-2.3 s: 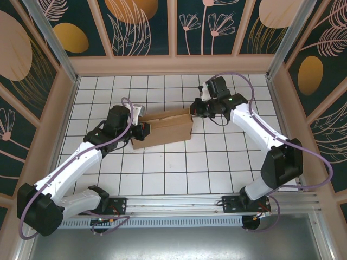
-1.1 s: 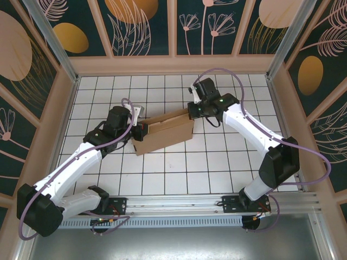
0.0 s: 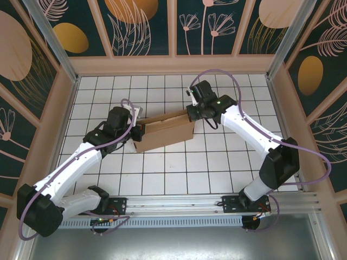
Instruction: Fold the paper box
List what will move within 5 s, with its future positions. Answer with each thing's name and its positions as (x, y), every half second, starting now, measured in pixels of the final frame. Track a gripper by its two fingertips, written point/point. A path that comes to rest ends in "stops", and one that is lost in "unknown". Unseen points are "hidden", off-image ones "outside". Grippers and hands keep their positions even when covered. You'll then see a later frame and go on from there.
brown cardboard box: (164, 132) (164, 131) (164, 131) (165, 131) (166, 131) (166, 132) (166, 131) (166, 133) (165, 133) (166, 135) (168, 138)
robot's left gripper: (144, 127)/(144, 127) (137, 120)/(142, 121) (121, 124)/(132, 127) (130, 124)/(131, 124) (132, 124)/(133, 124) (133, 125)/(134, 125) (133, 124)/(133, 123) (133, 128)/(133, 128) (132, 128)/(132, 128) (133, 128)/(133, 128) (135, 131)/(136, 131)
robot's right gripper: (193, 112)/(193, 112) (194, 112)/(195, 112) (194, 112)/(195, 112) (195, 113)/(195, 113) (196, 112)/(196, 112) (196, 112)/(196, 112) (196, 113)/(196, 113) (195, 112)/(195, 112) (195, 113)/(195, 113) (197, 117)/(197, 117) (200, 122)/(200, 122)

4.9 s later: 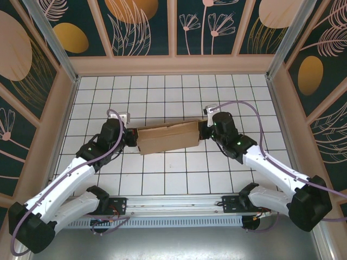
robot's left gripper: (135, 131)/(136, 131) (136, 130)/(136, 130) (136, 130)/(136, 130) (136, 130)/(137, 130) (136, 136)/(142, 137) (133, 123)/(142, 124) (134, 124)/(142, 123) (136, 125)/(143, 124) stops
robot's right gripper: (200, 122)/(200, 122) (196, 123)/(203, 121) (197, 112)/(198, 111) (187, 121)/(187, 121) (189, 126)/(189, 126) (189, 126)/(189, 126) (189, 126)/(189, 126) (186, 126)/(191, 124) (196, 122)/(203, 121) (199, 133)/(203, 133) (199, 129)/(207, 130)

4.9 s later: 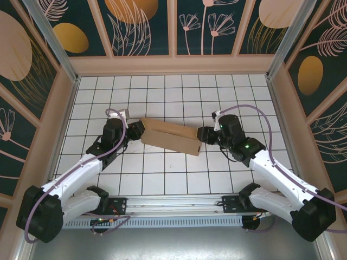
brown cardboard box: (171, 136) (171, 136) (169, 138) (166, 139) (168, 142) (167, 143) (165, 143) (170, 130) (173, 122) stops
robot's left gripper: (137, 125)/(142, 124) (137, 126)/(142, 124) (135, 130)/(137, 129) (134, 135)/(135, 135) (136, 148)/(138, 148) (140, 152)/(149, 150) (131, 143)/(142, 139) (140, 134)/(148, 131) (141, 123)/(154, 119) (101, 101)/(119, 94) (92, 121)/(112, 117)
robot's right gripper: (199, 131)/(206, 131) (199, 138)/(204, 139) (197, 140)/(199, 140) (194, 146)/(196, 145) (196, 157)/(198, 156) (195, 155)/(202, 154) (189, 147)/(197, 149) (195, 127)/(199, 129) (196, 120)/(204, 124) (216, 90)/(234, 94) (228, 110)/(248, 112)

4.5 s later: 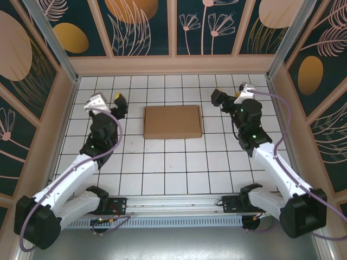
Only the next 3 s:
robot's left gripper: (100, 101)/(118, 94) (92, 121)/(112, 117) (88, 125)/(107, 120) (94, 120)/(113, 117) stops
robot's right gripper: (217, 90)/(235, 94) (229, 111)/(249, 113) (239, 121)/(257, 125) (232, 116)/(250, 117) stops

